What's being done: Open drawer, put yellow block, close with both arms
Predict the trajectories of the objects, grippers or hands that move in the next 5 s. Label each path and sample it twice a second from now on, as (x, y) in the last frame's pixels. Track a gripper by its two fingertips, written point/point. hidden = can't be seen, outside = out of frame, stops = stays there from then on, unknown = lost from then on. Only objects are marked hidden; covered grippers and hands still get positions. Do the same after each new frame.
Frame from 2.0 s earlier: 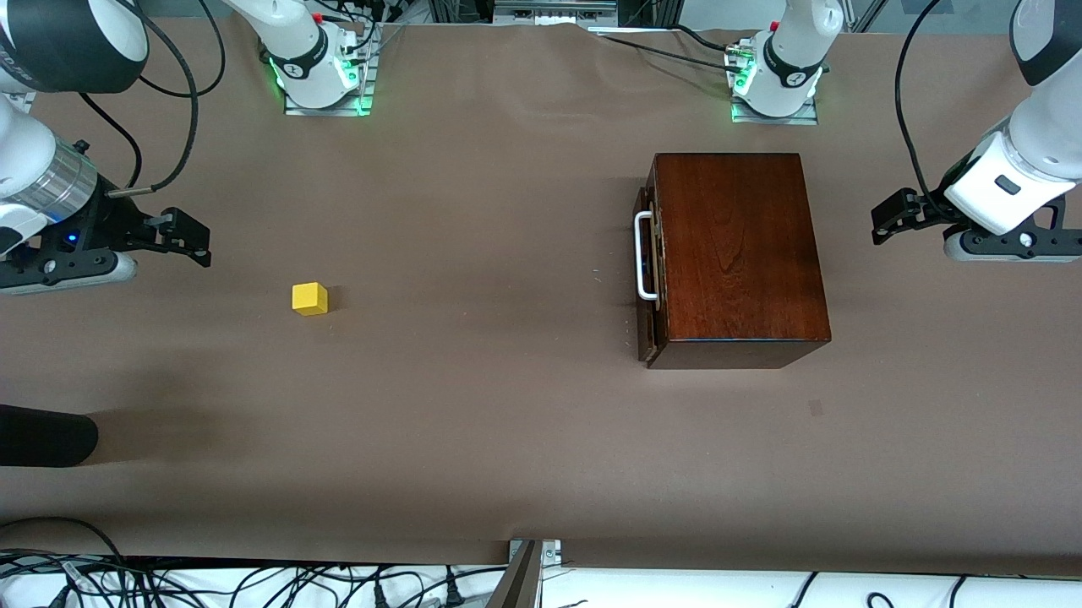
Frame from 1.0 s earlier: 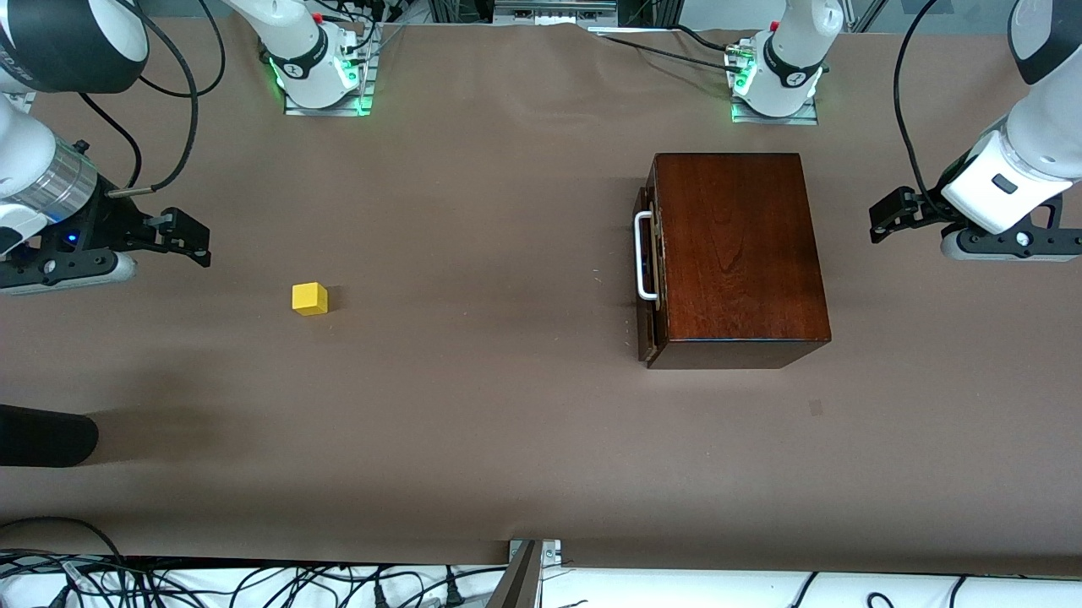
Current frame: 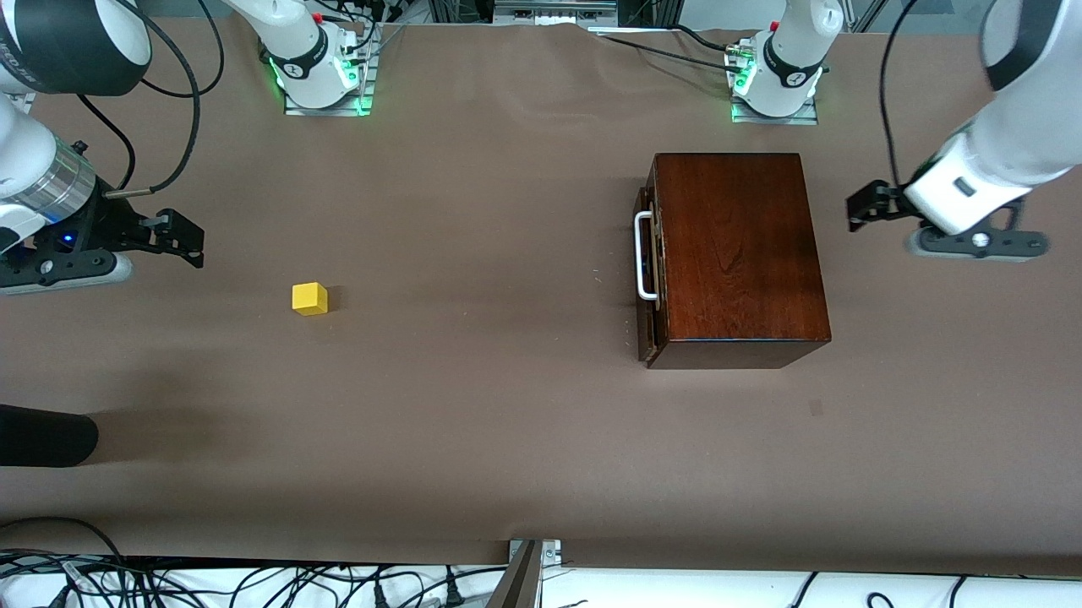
wooden drawer with white handle: (729, 260) (729, 260) (729, 260) (729, 260) (729, 260) (728, 260) (725, 260) (703, 260) (669, 260) (649, 260) (644, 260)
robot's left gripper: (853, 223)/(919, 227) (772, 217)/(834, 229) (633, 230)/(691, 234) (587, 245)/(638, 243) (594, 257)/(642, 254) (594, 259)/(641, 256) (589, 263)/(636, 260) (563, 262)/(610, 261) (525, 264)/(571, 261) (501, 260)/(549, 258) (562, 242)/(618, 238)
robot's right gripper: (128, 270)/(197, 263) (128, 271)/(198, 263) (128, 271)/(197, 263) (128, 271)/(198, 263) (128, 271)/(198, 263) (127, 271)/(196, 264) (127, 271)/(197, 264) (121, 271)/(191, 264) (130, 275)/(198, 267) (151, 271)/(216, 263) (196, 290)/(254, 283)

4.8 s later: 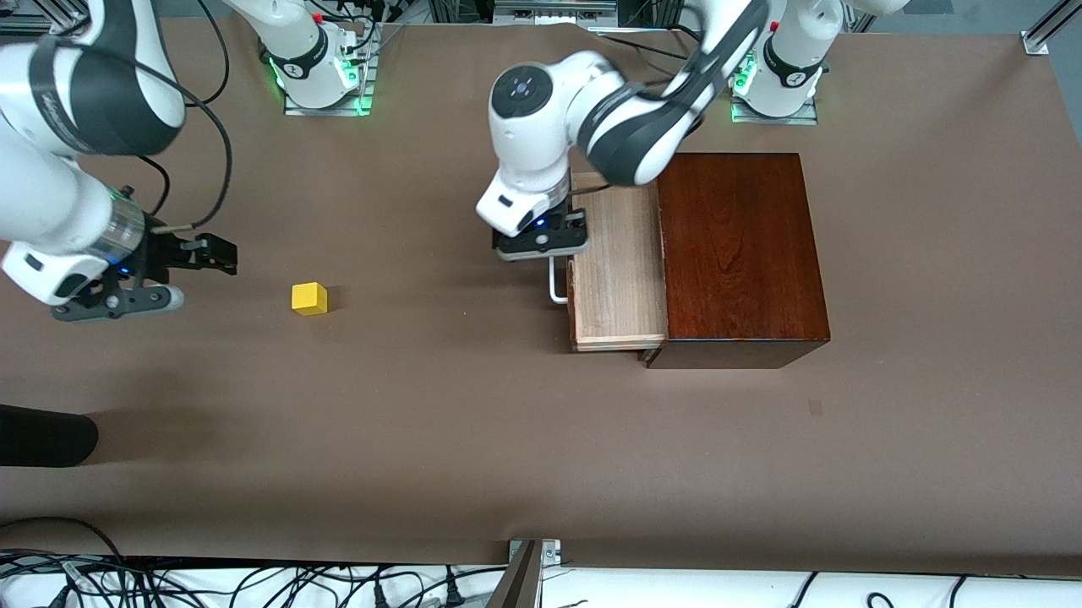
yellow block: (309, 299) (309, 299) (309, 299) (309, 299) (306, 300) (315, 307) (387, 299) (475, 276) (592, 215) (611, 221) (598, 244)
robot's left gripper: (518, 252)/(570, 247) (665, 244)/(727, 240) (805, 254)/(871, 257) (867, 232)/(930, 229) (860, 229)/(924, 228) (856, 229)/(920, 228) (853, 228)/(918, 228) stops
robot's right gripper: (171, 278)/(233, 270) (226, 297)/(278, 290) (263, 293)/(308, 288) (274, 299)/(318, 294) (282, 301)/(320, 297) (298, 311)/(323, 308) (350, 321)/(377, 310) (460, 278)/(485, 257) (585, 221)/(599, 196) (616, 234)/(619, 210) (595, 261)/(594, 236)

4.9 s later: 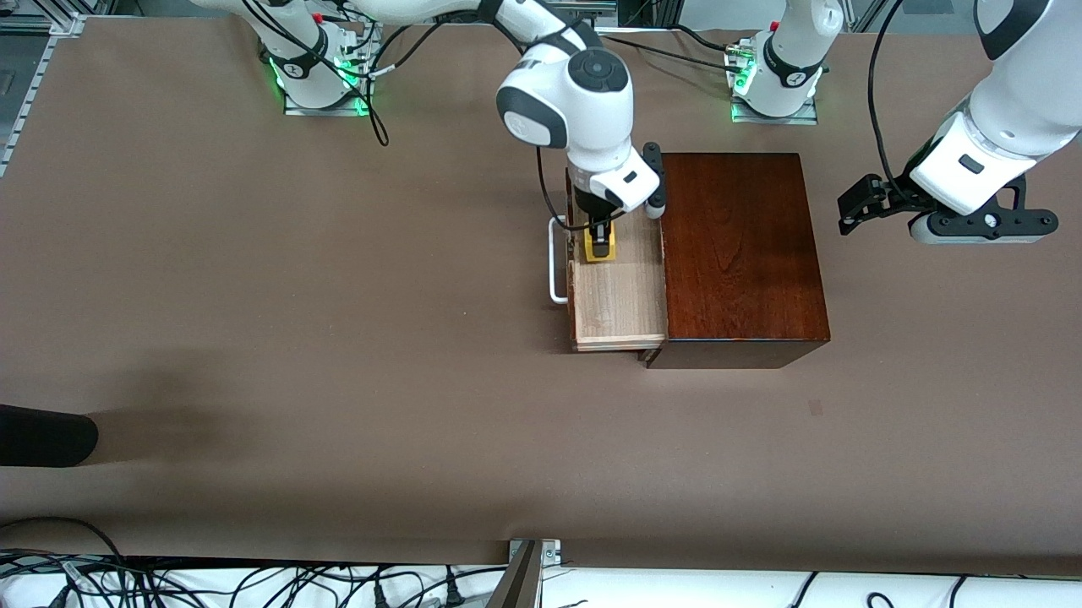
yellow block: (598, 243) (596, 246) (594, 249) (593, 250) (593, 250) (593, 250) (593, 250) (593, 250) (595, 250) (614, 248) (659, 248)
wooden drawer with white handle: (644, 260) (644, 260) (644, 260) (644, 260) (644, 260) (644, 260) (644, 260) (644, 260) (646, 260) (665, 260) (713, 260)
robot's left gripper: (845, 227)/(910, 227) (845, 227)/(910, 227) (845, 227)/(910, 227) (846, 227)/(911, 227) (825, 216)/(890, 222) (724, 186)/(771, 224) (586, 151)/(607, 205) (527, 181)/(537, 230) (520, 208)/(521, 254) (566, 208)/(568, 255) (612, 212)/(618, 260)
robot's right gripper: (600, 255)/(599, 231) (595, 263)/(592, 239) (589, 272)/(586, 232) (568, 266)/(574, 217) (343, 351)/(388, 294) (208, 307)/(270, 261) (134, 227)/(201, 199) (128, 221)/(197, 203) (116, 223)/(187, 207) stops

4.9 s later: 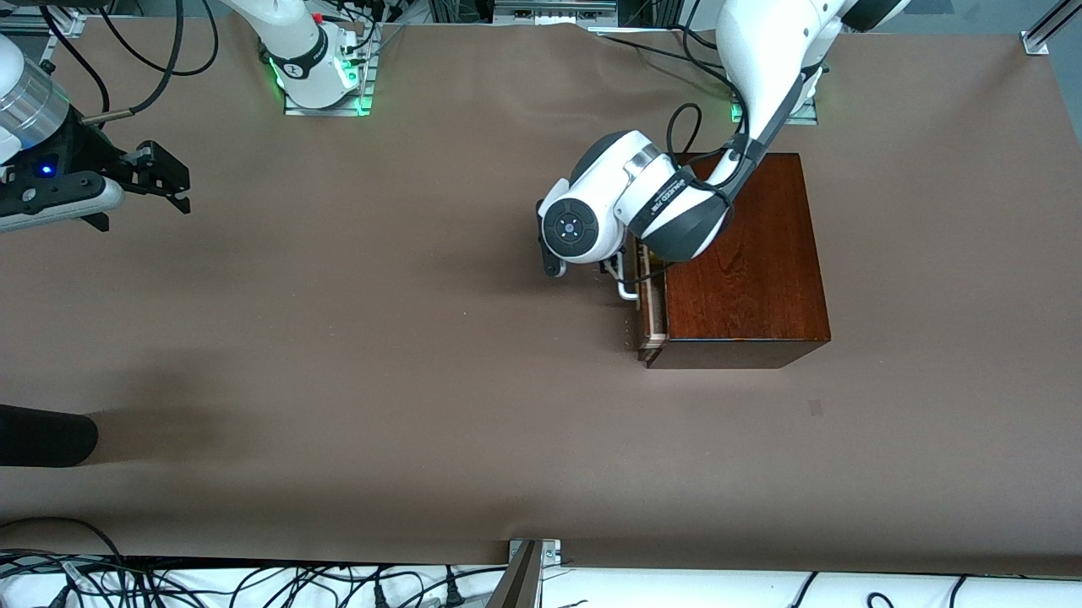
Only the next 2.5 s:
robot's left gripper: (606, 211)/(612, 259) (626, 215)/(634, 263) (634, 192)/(644, 245) (772, 170)/(802, 228) (834, 215)/(878, 267) (858, 213)/(923, 242)

